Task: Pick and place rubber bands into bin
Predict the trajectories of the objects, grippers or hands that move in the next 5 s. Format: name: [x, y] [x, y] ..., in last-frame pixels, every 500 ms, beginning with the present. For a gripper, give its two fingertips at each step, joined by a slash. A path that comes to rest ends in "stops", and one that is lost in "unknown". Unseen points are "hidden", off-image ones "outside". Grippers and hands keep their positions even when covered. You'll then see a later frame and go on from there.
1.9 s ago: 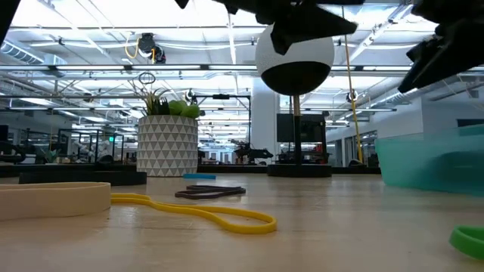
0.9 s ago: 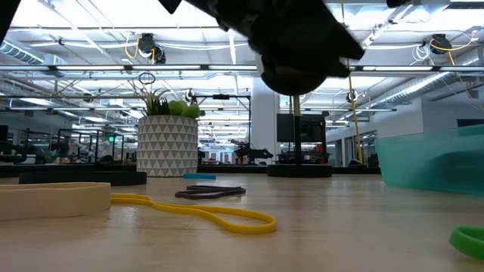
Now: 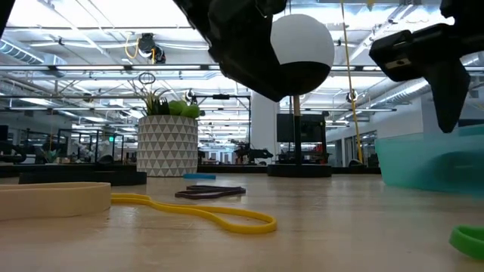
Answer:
robot's left gripper: [281, 98]/[288, 92] [281, 98]/[288, 92] [281, 98]/[288, 92] [278, 101]/[284, 95] [271, 106]/[278, 100] [270, 107]/[277, 101] [270, 107]/[276, 101] [271, 110]/[277, 104] [244, 131]/[246, 133] [218, 145]/[219, 148] [204, 168]/[202, 172]
robot's right gripper: outside/[442, 144] outside/[479, 200] outside outside [434, 81]/[434, 81] [448, 95]/[448, 95] [469, 159]/[469, 159] [474, 163]/[466, 161] [459, 127]/[445, 129] [446, 109]/[433, 114] [443, 108]/[430, 113]

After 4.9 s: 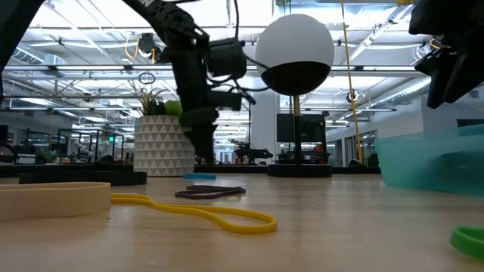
blue rubber band: [199, 176] [199, 176] [199, 176] [199, 176] [199, 176] [200, 176] [201, 176] [217, 168] [288, 96] [295, 88] [302, 79]
robot's left gripper: [207, 164]/[206, 168] [204, 170]/[203, 172] [209, 169]/[200, 173] [210, 169]/[201, 172] [210, 177]/[203, 180] [207, 179]/[204, 181] [208, 180]/[208, 180] [226, 160]/[226, 160] [298, 83]/[298, 83] [314, 62]/[314, 62] [310, 60]/[310, 60]
robot's right gripper: [445, 108]/[432, 114] [434, 104]/[422, 109] [434, 104]/[421, 109] [434, 104]/[421, 109] [433, 102]/[420, 107] [431, 100]/[418, 105] [429, 97]/[416, 103] [410, 62]/[394, 72] [381, 42]/[366, 47] [342, 52]/[330, 50] [327, 60]/[318, 55]

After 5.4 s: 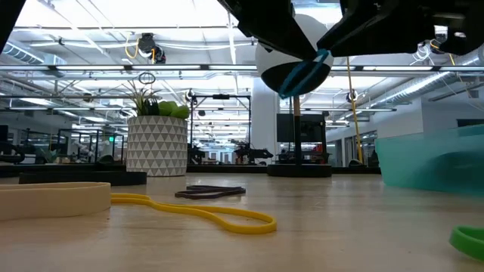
blue rubber band: [304, 73] [320, 69] [322, 66] [334, 69] [388, 97] [439, 142] hidden hidden hidden hidden hidden
robot's left gripper: [314, 55]/[314, 55] [316, 52]/[316, 52] [314, 58]/[314, 55] [274, 98]/[272, 90] [250, 112]/[248, 106] [251, 112]/[249, 107] [251, 112]/[250, 106] [236, 129]/[233, 125] [228, 165]/[215, 164] [231, 178]/[219, 183] [232, 197]/[222, 203]
robot's right gripper: [329, 59]/[318, 55] [325, 56]/[325, 56] [322, 57]/[322, 57] [329, 57]/[329, 57] [395, 97]/[395, 97] [445, 142]/[445, 142] [451, 156]/[449, 156] [454, 156]/[445, 155] [455, 156]/[443, 155] [444, 154]/[433, 152] [443, 153]/[433, 152]

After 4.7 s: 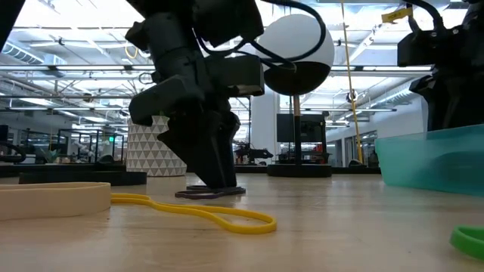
dark purple rubber band: [210, 192] [213, 192] [218, 193] [233, 171] [270, 99] [293, 64] [293, 65] [295, 66] [294, 68] stops
robot's left gripper: [231, 194]/[219, 200] [235, 197]/[231, 199] [241, 193]/[241, 193] [251, 150]/[251, 150] [281, 69]/[281, 69] [296, 42]/[296, 42] stops
robot's right gripper: [443, 153]/[433, 152] [443, 153]/[433, 152] [443, 153]/[433, 152] [443, 153]/[432, 151] [409, 104]/[396, 109] [346, 33]/[335, 41] [317, 56]/[309, 65] [313, 64]/[312, 65] [321, 74]/[317, 78] [321, 85]/[311, 96] [302, 75]/[296, 85]

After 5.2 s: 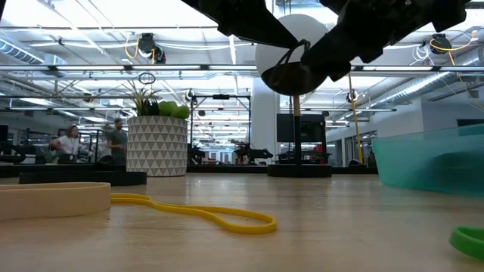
dark purple rubber band: [291, 69] [291, 69] [292, 68] [296, 69] [298, 71] [305, 71] [344, 73] [401, 77] hidden hidden hidden
robot's left gripper: [296, 44]/[296, 44] [296, 44]/[296, 44] [297, 44]/[297, 44] [294, 47]/[295, 47] [292, 50]/[294, 49] [286, 58]/[291, 56] [258, 77]/[263, 70] [252, 84]/[258, 75] [248, 87]/[254, 78] [238, 95]/[243, 87] [231, 100]/[234, 93]
robot's right gripper: [299, 69]/[293, 80] [296, 62]/[291, 72] [290, 58]/[289, 58] [286, 53]/[286, 53] [288, 57]/[288, 57] [292, 61]/[292, 61] [339, 58]/[339, 58] [386, 64]/[386, 64] [437, 123]/[437, 123] [458, 176]/[458, 176] [468, 177]/[464, 179]

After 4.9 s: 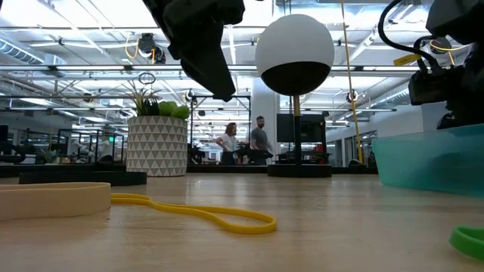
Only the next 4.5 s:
wide black rubber band: [83, 178] [83, 178] [83, 178] [83, 178] [83, 178] [83, 178] [86, 179] [91, 178] [192, 143] [318, 100]
robot's left gripper: [231, 100]/[234, 93] [227, 103]/[229, 96] [192, 119]/[193, 116] [138, 136]/[152, 134] [117, 171]/[129, 174] [111, 190]/[122, 195] [121, 192]/[121, 192] [122, 188]/[122, 188] [234, 129]/[234, 128] [336, 55]/[336, 55]
robot's right gripper: [468, 178]/[466, 179] [461, 157]/[449, 162] [449, 135]/[438, 139] [437, 127]/[425, 132] [437, 126]/[425, 131] [437, 126]/[425, 131] [437, 126]/[424, 131] [439, 125]/[427, 131] [408, 80]/[396, 92] [376, 25]/[361, 38]

